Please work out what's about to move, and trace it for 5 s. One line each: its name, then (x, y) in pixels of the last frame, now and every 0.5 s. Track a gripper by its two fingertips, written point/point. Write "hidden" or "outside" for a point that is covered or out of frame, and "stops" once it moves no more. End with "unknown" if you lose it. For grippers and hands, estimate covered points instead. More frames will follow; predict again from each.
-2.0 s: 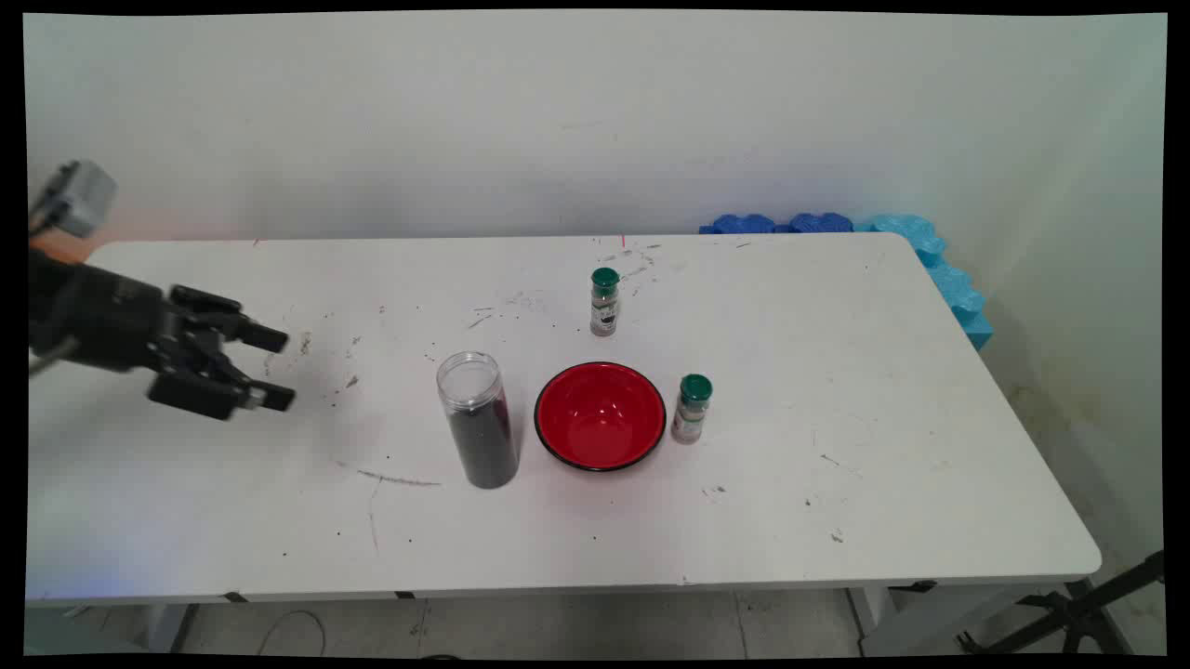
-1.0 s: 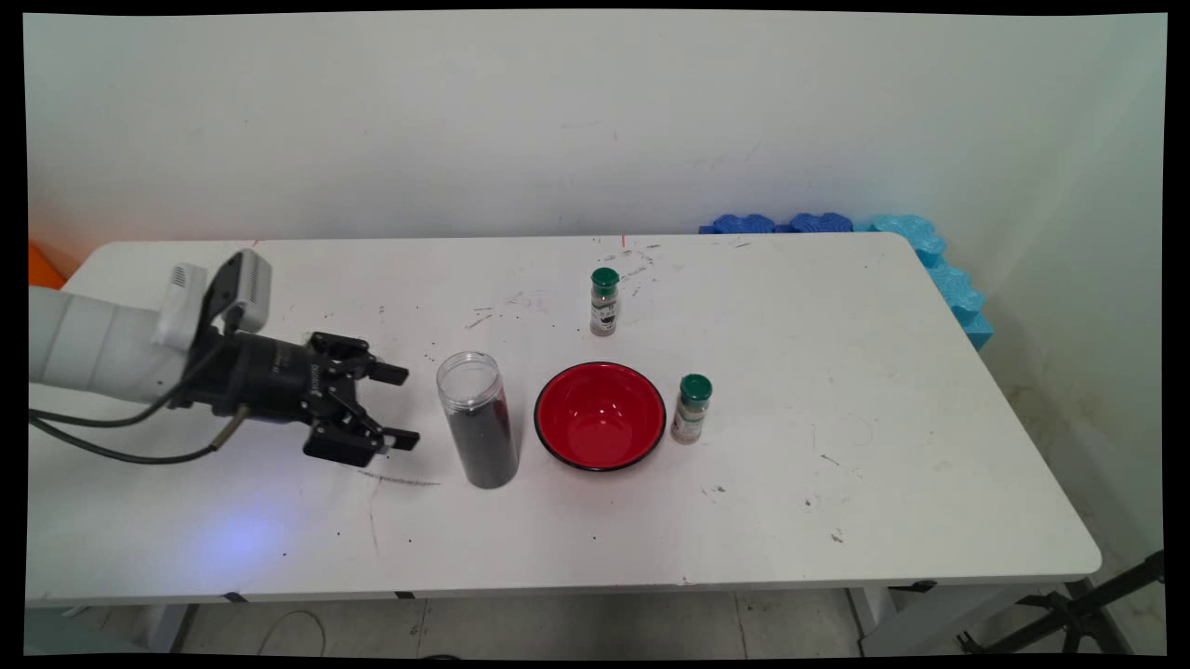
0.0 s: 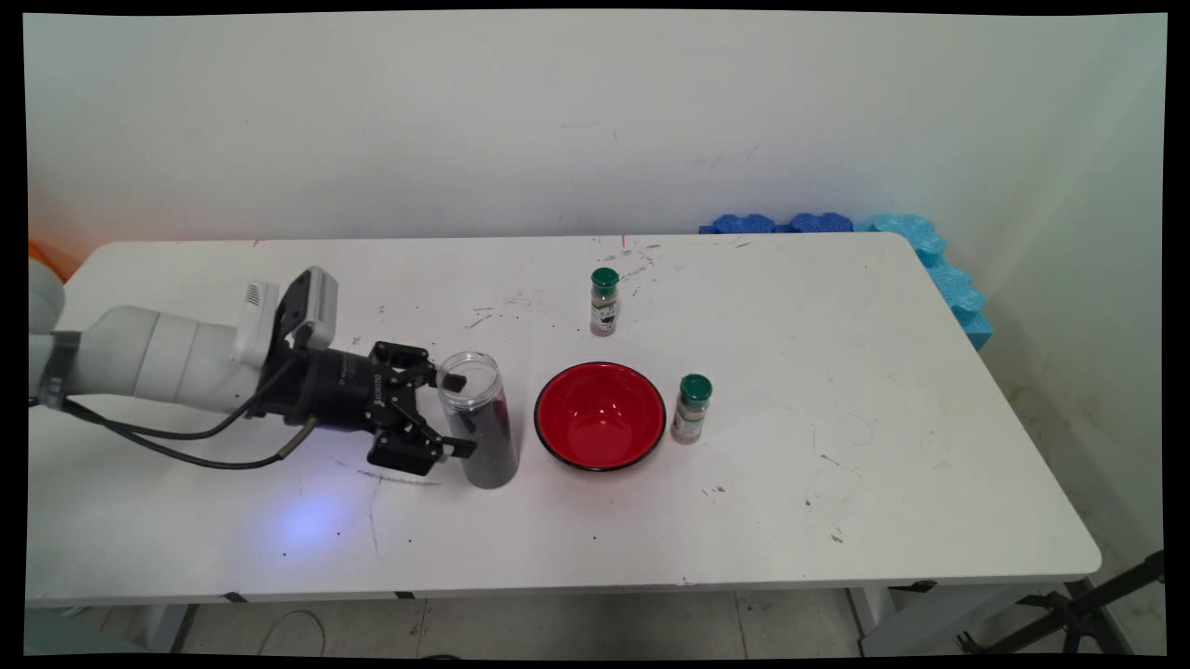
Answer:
clear plastic jar of black granules: (480, 422) (480, 422) (482, 420) (467, 418) (448, 396) (455, 378) (484, 377) (524, 390) (554, 411) (577, 428) (588, 436)
black two-finger robot gripper: (465, 383)/(476, 448) (477, 381)/(488, 444) (491, 390)/(498, 433) (478, 389)/(486, 433) (459, 368)/(467, 405) (468, 352)/(475, 380) (498, 354)/(506, 373) (540, 373)/(548, 386) (571, 396)/(581, 401) (587, 419)/(605, 414) (589, 428)/(614, 414)

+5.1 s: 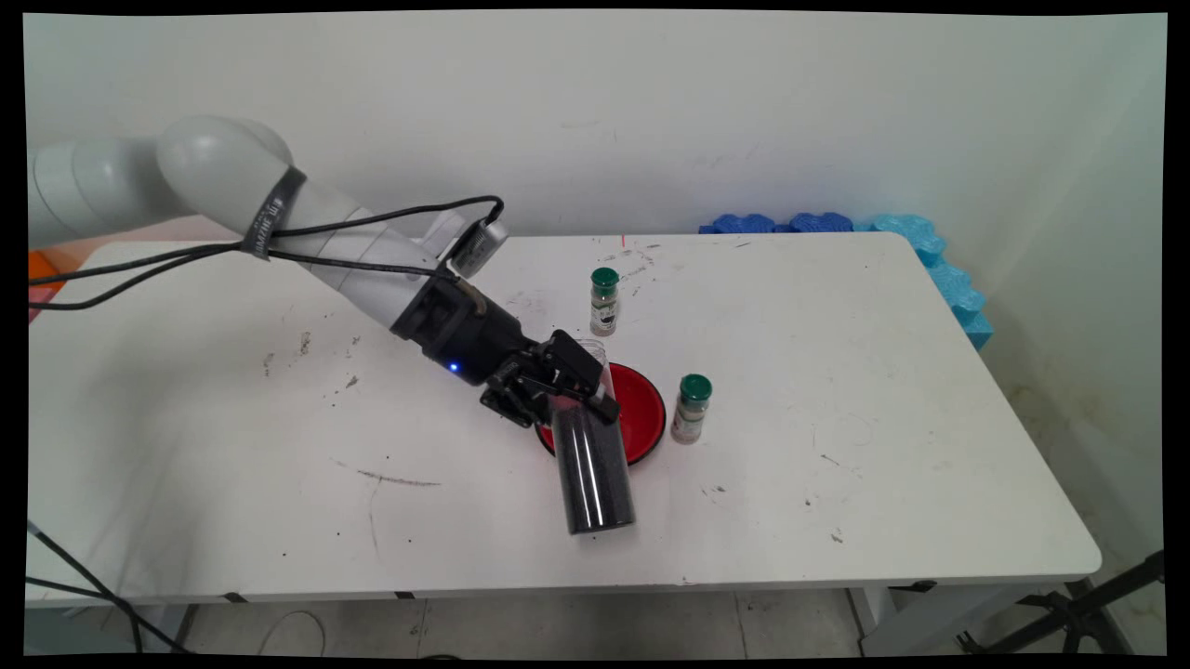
clear plastic jar of black granules: (589, 437) (607, 442) (627, 440) (636, 435) (645, 428) (643, 429) (634, 434) (636, 428) (645, 414) (652, 400) (659, 387)
black two-finger robot gripper: (589, 429)/(615, 414) (595, 435)/(633, 405) (602, 433)/(647, 396) (606, 429)/(654, 386) (610, 425)/(659, 377) (608, 427)/(656, 377) (601, 433)/(650, 384) (601, 430)/(649, 379) (605, 422)/(652, 366) (610, 415)/(656, 355) (616, 408)/(661, 344)

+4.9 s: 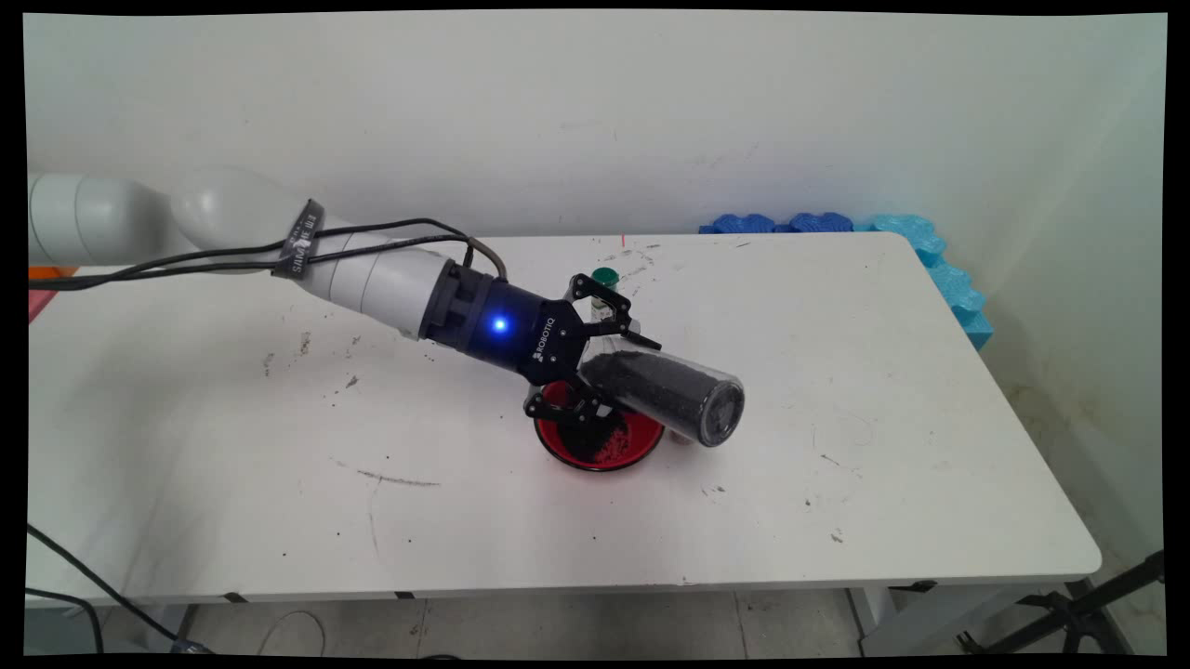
clear plastic jar of black granules: (658, 388) (664, 379) (667, 374) (664, 380) (651, 398) (636, 414) (623, 418) (615, 400) (608, 375) (599, 351) (582, 327)
black two-finger robot gripper: (615, 409)/(660, 346) (622, 401)/(663, 336) (625, 398)/(666, 331) (620, 402)/(663, 335) (610, 412)/(656, 352) (603, 416)/(648, 367) (599, 410)/(640, 376) (602, 391)/(637, 369) (607, 365)/(633, 355) (612, 342)/(627, 339) (595, 314)/(604, 325)

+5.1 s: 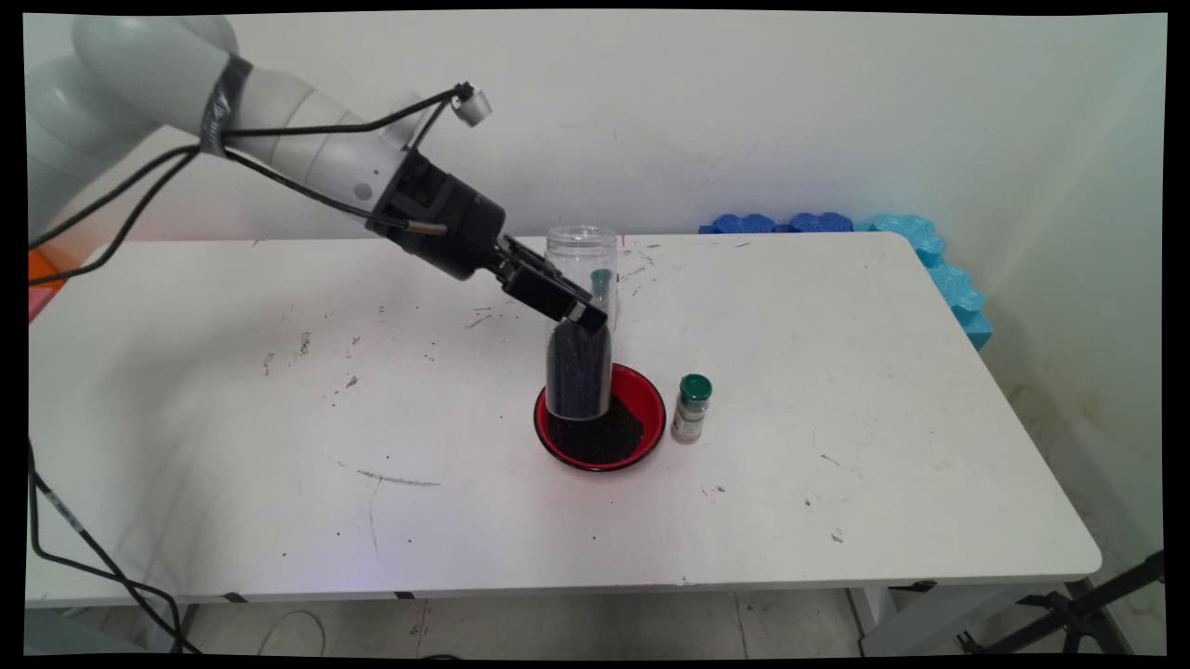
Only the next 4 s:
clear plastic jar of black granules: (580, 323) (554, 298) (528, 273) (495, 265) (470, 284) (471, 310) (476, 325) (478, 337) (476, 346)
black two-finger robot gripper: (593, 310)/(601, 323) (567, 282)/(575, 306) (541, 253)/(548, 288) (506, 245)/(515, 278) (480, 264)/(493, 297) (479, 288)/(494, 321) (482, 304)/(499, 336) (482, 314)/(500, 346) (476, 320)/(500, 355)

